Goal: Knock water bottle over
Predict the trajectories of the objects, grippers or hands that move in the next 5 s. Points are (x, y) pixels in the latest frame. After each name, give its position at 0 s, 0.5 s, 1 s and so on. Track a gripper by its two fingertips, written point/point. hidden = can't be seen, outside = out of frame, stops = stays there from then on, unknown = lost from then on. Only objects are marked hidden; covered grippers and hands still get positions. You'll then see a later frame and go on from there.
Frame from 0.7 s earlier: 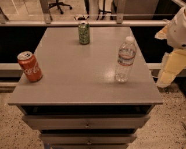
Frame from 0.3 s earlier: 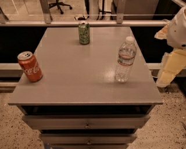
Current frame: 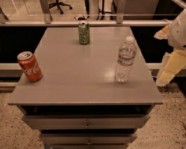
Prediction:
clear plastic water bottle: (125, 61) (125, 61) (125, 61) (125, 61) (113, 58) (96, 54) (83, 52) (80, 55) (78, 57) stops
robot gripper: (158, 84)/(154, 36) (148, 84)/(148, 43) (135, 84)/(138, 48) (121, 84)/(127, 53) (106, 85)/(111, 55) (92, 84)/(96, 54) (83, 80)/(86, 51) (81, 76)/(84, 46) (80, 71)/(83, 41) (85, 68)/(87, 37) (96, 65)/(98, 34)

